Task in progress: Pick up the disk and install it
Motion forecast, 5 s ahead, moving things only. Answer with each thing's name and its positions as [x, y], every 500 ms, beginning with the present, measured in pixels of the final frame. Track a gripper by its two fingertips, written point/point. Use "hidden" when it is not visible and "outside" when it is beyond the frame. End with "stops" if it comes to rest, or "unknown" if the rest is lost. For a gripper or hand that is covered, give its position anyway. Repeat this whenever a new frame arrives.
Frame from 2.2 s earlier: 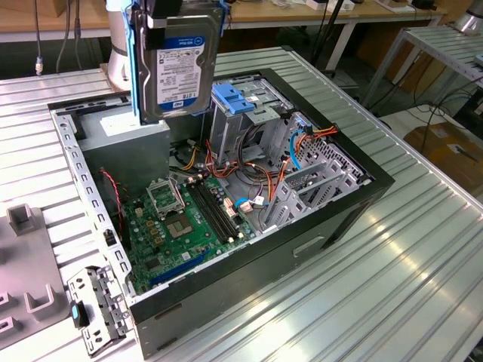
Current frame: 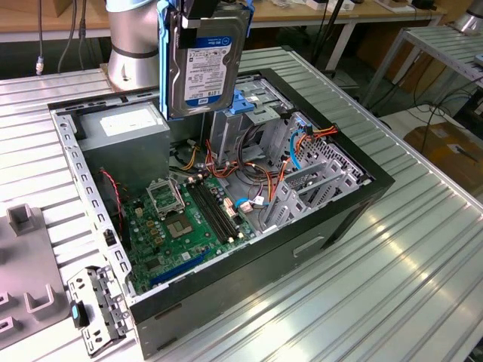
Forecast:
hard disk in blue caddy: [205, 60] [206, 60] [208, 63] [210, 64] [211, 66] [213, 68] [215, 71] [218, 74] [221, 76] [223, 79] [226, 82]
gripper: [177, 36]/[186, 48] [177, 37]/[186, 49] [179, 40]/[189, 51] [181, 42]/[191, 53] [183, 44]/[193, 56] [184, 45]/[194, 57] [186, 47]/[196, 60] [189, 50]/[199, 62] [192, 52]/[202, 65] [194, 55]/[205, 68] [196, 57]/[207, 70]

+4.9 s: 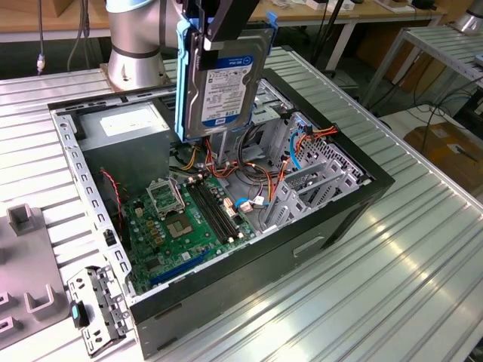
hard disk in blue caddy: [225, 81] [228, 85] [232, 89] [236, 93] [240, 99] [246, 104] [252, 107] [258, 109] [264, 112] [272, 113] [281, 111]
gripper: [196, 56]/[206, 69] [199, 59]/[209, 73] [202, 63]/[213, 76] [208, 69]/[219, 84] [212, 76]/[224, 90] [218, 83]/[230, 98] [224, 89]/[236, 105] [229, 92]/[242, 107] [237, 91]/[250, 107] [247, 90]/[261, 105] [259, 88]/[272, 102]

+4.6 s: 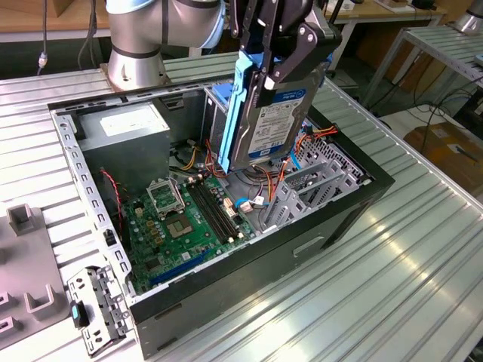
hard disk in blue caddy: [274, 112] [283, 110] [291, 109] [298, 107] [306, 105] [313, 109] [320, 116] [327, 123] [328, 127] [329, 132] [329, 132]
gripper: [250, 89]/[263, 104] [261, 88]/[274, 102] [270, 86]/[283, 100] [279, 85]/[292, 99] [288, 84]/[301, 97] [292, 85]/[306, 98] [305, 94]/[319, 107] [318, 101]/[332, 114] [319, 106]/[333, 119] [321, 111]/[334, 124] [321, 111]/[334, 124]

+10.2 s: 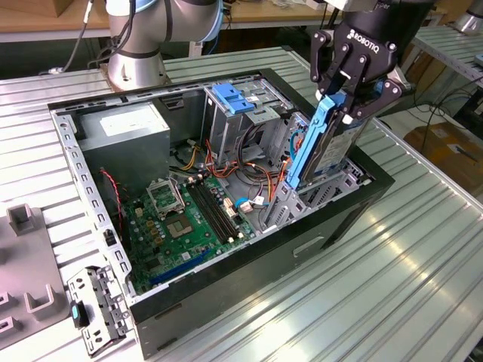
hard disk in blue caddy: [328, 140] [327, 139] [326, 139] [326, 140] [325, 142] [320, 155] [313, 170] [310, 176] [307, 183] [304, 189] [302, 195]
gripper: [323, 119]/[337, 132] [321, 118]/[335, 130] [321, 119]/[335, 131] [320, 120]/[334, 133] [319, 122]/[333, 134] [319, 122]/[333, 134] [317, 122]/[334, 137] [314, 127]/[331, 143] [314, 136]/[325, 146] [317, 146]/[319, 148] [317, 153]/[317, 153]

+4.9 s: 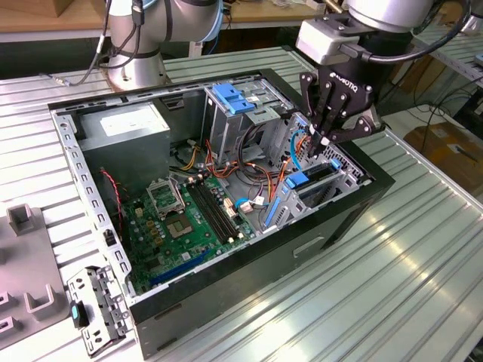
gripper: [317, 152]/[317, 152] [315, 161]/[315, 161] [314, 162]/[314, 162] [314, 162]/[314, 162] [314, 162]/[314, 162] [315, 161]/[315, 162] [323, 158]/[323, 158] [326, 157]/[326, 157] [327, 156]/[327, 156] [327, 155]/[328, 156] [333, 152]/[333, 153]

